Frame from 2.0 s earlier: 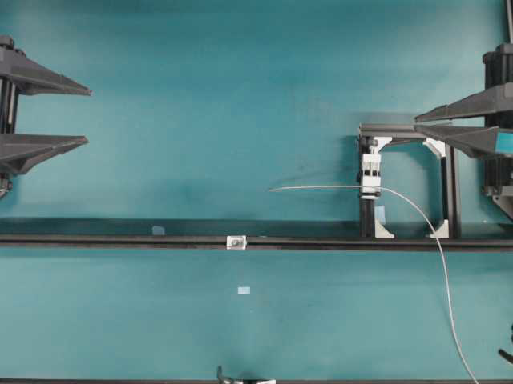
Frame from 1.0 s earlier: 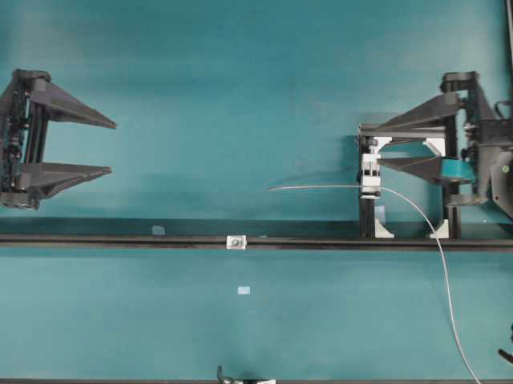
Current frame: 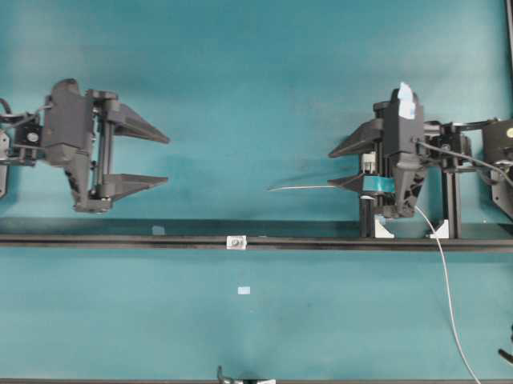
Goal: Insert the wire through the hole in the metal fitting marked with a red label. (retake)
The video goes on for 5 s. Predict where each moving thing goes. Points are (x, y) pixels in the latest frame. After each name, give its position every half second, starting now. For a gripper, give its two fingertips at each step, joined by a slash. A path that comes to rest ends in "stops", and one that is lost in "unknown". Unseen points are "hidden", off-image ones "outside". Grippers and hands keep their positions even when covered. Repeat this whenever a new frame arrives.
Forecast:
thin white wire: (428, 222) (428, 222) (428, 222) (428, 222) (428, 222) (428, 222) (420, 223) (411, 224) (406, 226) (410, 232) (414, 238)
robot's left gripper: (167, 151)/(165, 179) (180, 153)/(179, 181) (180, 153)/(179, 181) (180, 153)/(179, 181) (180, 153)/(179, 180) (180, 153)/(179, 180) (180, 153)/(179, 180) (180, 152)/(180, 179) (179, 148)/(178, 176) (180, 157)/(177, 186) (201, 188)/(197, 215)
robot's right gripper: (335, 186)/(338, 155) (318, 195)/(321, 165) (303, 199)/(306, 169) (297, 199)/(301, 169) (300, 190)/(302, 178) (303, 185)/(303, 184) (301, 183)/(301, 182) (310, 176)/(310, 175) (317, 170)/(317, 169) (325, 176)/(325, 175) (329, 204)/(328, 203)

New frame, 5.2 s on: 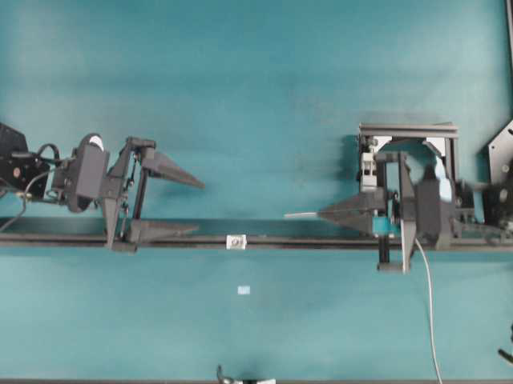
thin white wire: (415, 240) (403, 261) (402, 264) (400, 265) (400, 265) (399, 265) (396, 265) (393, 266) (390, 267) (383, 268) (375, 269)
robot's left gripper: (201, 195)/(196, 222) (200, 215)/(194, 242) (208, 223)/(202, 250) (211, 227)/(205, 254) (212, 228)/(206, 255) (216, 230)/(210, 256) stops
robot's right gripper: (327, 219)/(327, 218) (313, 246)/(313, 245) (309, 249)/(309, 247) (305, 250)/(305, 248) (305, 250)/(305, 248) (304, 248)/(304, 247) (300, 251)/(300, 250) (298, 247)/(298, 246) (295, 248)/(295, 246) (288, 247)/(288, 246) (281, 246)/(281, 244)

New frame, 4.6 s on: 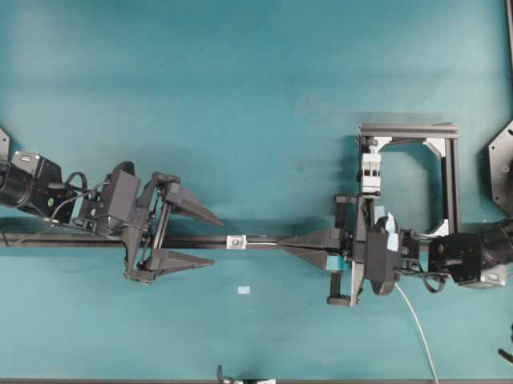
thin white wire: (382, 268) (373, 270) (364, 271) (357, 273) (355, 273) (354, 274) (354, 273) (354, 272) (349, 271) (340, 268) (331, 262)
robot's left gripper: (218, 232)/(212, 258) (218, 232)/(212, 258) (218, 232)/(212, 258) (218, 232)/(212, 258) (219, 233)/(214, 258) (219, 240)/(219, 240) (219, 241)/(219, 241) (220, 241)/(220, 241) (218, 242)/(218, 242) (184, 244)/(184, 244) (145, 242)/(145, 242)
robot's right gripper: (286, 247)/(286, 246) (279, 246)/(279, 244) (265, 244)/(265, 242) (259, 244)/(259, 243) (255, 243)/(255, 242) (255, 243)/(255, 242) (255, 244)/(255, 242) (258, 246)/(260, 238) (263, 247)/(270, 210) stops

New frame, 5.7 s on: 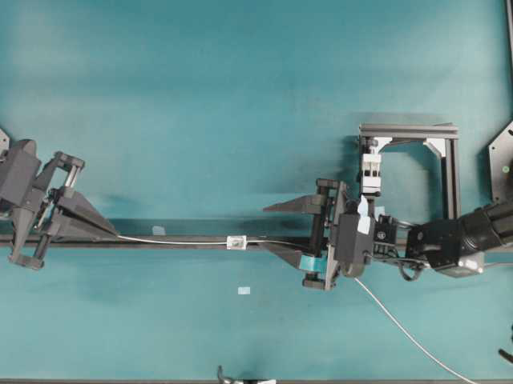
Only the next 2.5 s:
thin white wire: (319, 254) (314, 251) (329, 254) (319, 258) (299, 271) (304, 279)
robot's left gripper: (114, 233)/(114, 233) (119, 227)/(119, 228) (128, 208)/(114, 250) (132, 194)/(121, 236) (135, 184)/(126, 227) (136, 179)/(128, 222)
robot's right gripper: (264, 247)/(270, 210) (264, 246)/(271, 210) (264, 246)/(271, 210) (276, 240)/(282, 202) (285, 234)/(291, 196) (285, 232)/(292, 193)

